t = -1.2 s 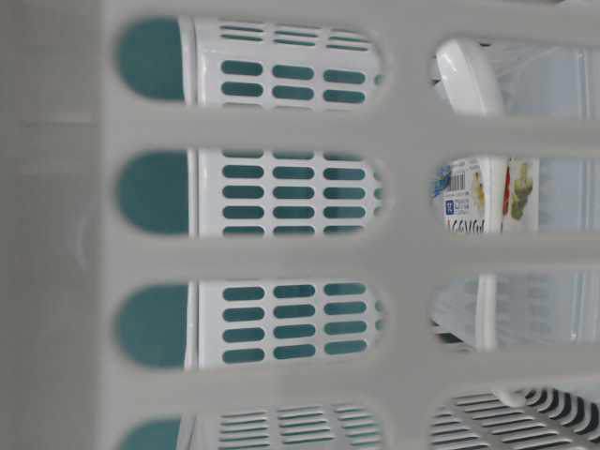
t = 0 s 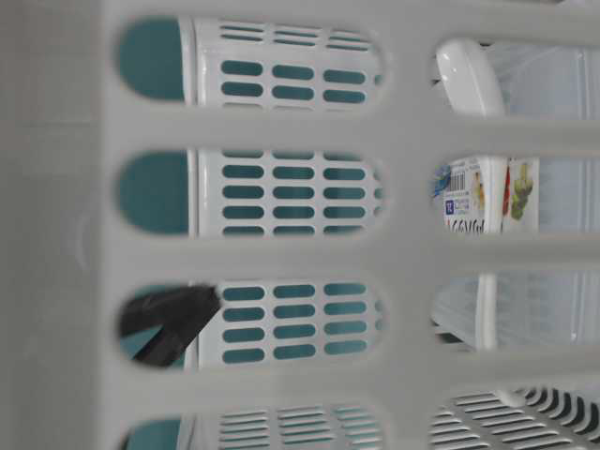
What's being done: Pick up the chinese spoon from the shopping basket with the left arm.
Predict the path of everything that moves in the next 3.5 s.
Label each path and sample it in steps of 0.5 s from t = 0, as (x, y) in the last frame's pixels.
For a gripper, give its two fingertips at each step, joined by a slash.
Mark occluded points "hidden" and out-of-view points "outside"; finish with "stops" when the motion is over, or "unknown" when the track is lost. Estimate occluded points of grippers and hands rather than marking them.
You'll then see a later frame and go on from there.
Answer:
white chinese spoon: (486, 202) (489, 202) (492, 202) (427, 194) (298, 178) hidden hidden hidden
black robot gripper: (215, 291)/(220, 302) (367, 259)/(359, 278) (519, 228)/(498, 254) (459, 206)/(446, 226) (320, 189)/(310, 204) outside outside outside

